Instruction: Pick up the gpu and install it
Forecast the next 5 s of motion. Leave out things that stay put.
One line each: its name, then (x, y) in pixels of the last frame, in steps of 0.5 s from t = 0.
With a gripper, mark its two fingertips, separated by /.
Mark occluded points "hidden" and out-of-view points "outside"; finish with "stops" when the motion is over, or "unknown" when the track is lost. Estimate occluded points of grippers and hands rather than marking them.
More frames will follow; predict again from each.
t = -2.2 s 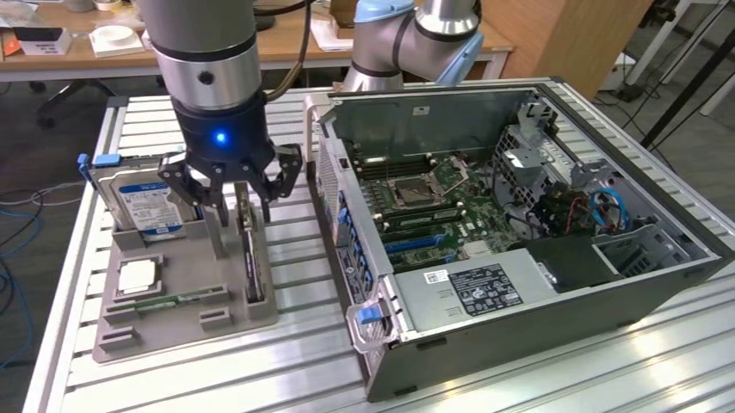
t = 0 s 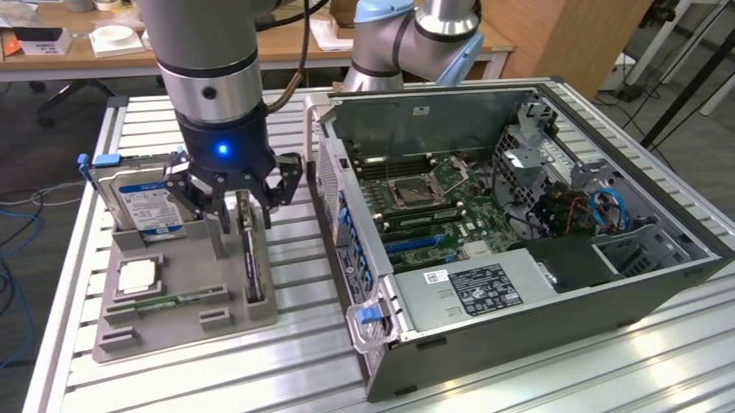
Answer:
gripper: (266, 225)/(229, 229) (266, 227)/(230, 231) (267, 230)/(230, 234) (267, 232)/(231, 236) (265, 236)/(229, 240) (265, 239)/(230, 243) (266, 242)/(231, 246) (266, 246)/(231, 250) stops

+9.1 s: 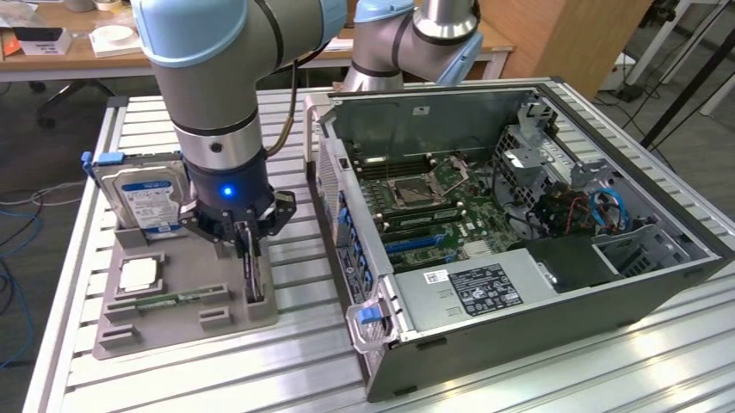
graphics card: (249, 252) (249, 252) (249, 252) (249, 252) (249, 252) (249, 251) (248, 248) (247, 243) (247, 239) (246, 234) (245, 229)
gripper: (256, 253)/(243, 254) (256, 253)/(243, 255) (256, 253)/(243, 255) (256, 253)/(243, 255) (256, 253)/(243, 255) (256, 252)/(243, 253) (255, 249)/(242, 250) (254, 245)/(241, 247) (254, 241)/(240, 243) (253, 237)/(239, 238) (252, 232)/(238, 234)

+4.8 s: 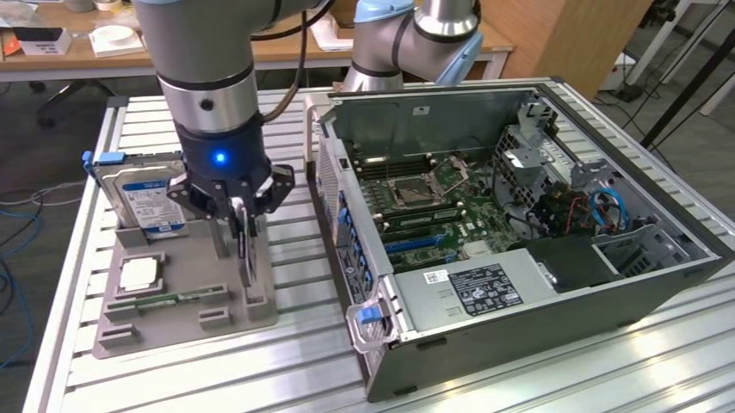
graphics card: (246, 232) (245, 229) (245, 228) (245, 228) (244, 226) (243, 222) (242, 219) (241, 216) (241, 214) (240, 209) (240, 204)
gripper: (252, 234)/(238, 235) (252, 230)/(238, 232) (252, 230)/(238, 232) (252, 230)/(238, 232) (251, 229)/(237, 231) (250, 225)/(237, 227) (250, 221)/(236, 223) (250, 219)/(235, 221) (249, 217)/(235, 219) (249, 214)/(234, 216) (248, 209)/(233, 211)

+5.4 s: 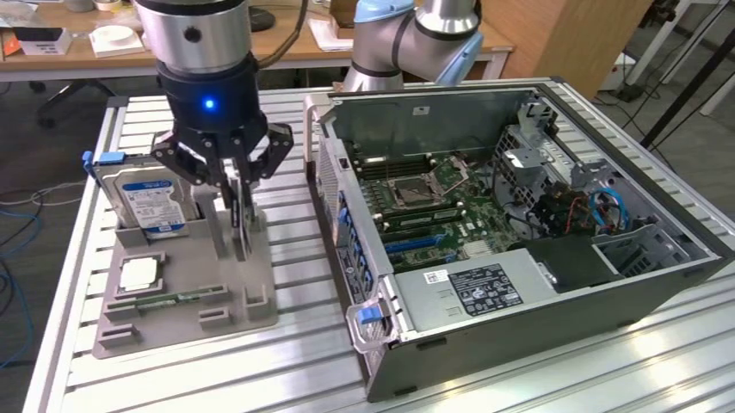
graphics card: (239, 200) (237, 193) (235, 186) (234, 180) (233, 173) (232, 167) (230, 160) (229, 154) (229, 147) (228, 141) (226, 139)
gripper: (247, 204)/(232, 206) (246, 199)/(231, 200) (245, 192)/(229, 194) (244, 186)/(228, 188) (243, 180)/(227, 182) (242, 174)/(226, 176) (241, 168)/(224, 169) (240, 162)/(223, 163) (238, 155)/(221, 156) (237, 149)/(220, 150) (237, 145)/(219, 147)

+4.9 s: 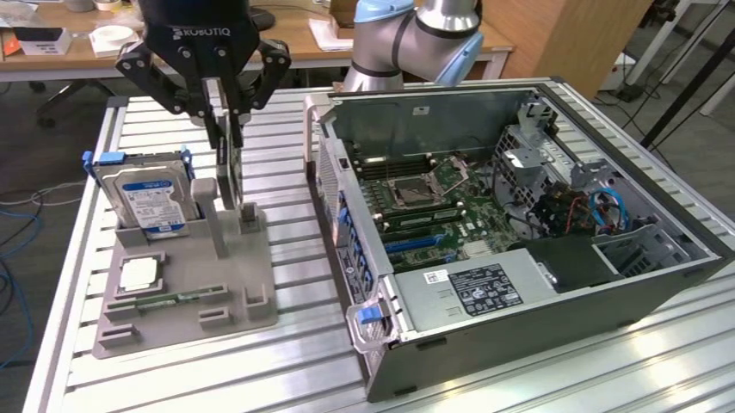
graphics card: (226, 139) (227, 139) (231, 139) (242, 139) (255, 138) (268, 136) (283, 135) (298, 133) (312, 132) (325, 131) (339, 130)
gripper: (237, 145)/(219, 147) (237, 145)/(219, 146) (240, 145)/(223, 146) (251, 144)/(233, 145) (261, 143)/(245, 144) (275, 142)/(258, 143) (288, 140)/(271, 141) (301, 139)/(285, 140) (313, 138)/(297, 139) (326, 137)/(310, 138) (338, 135)/(323, 136)

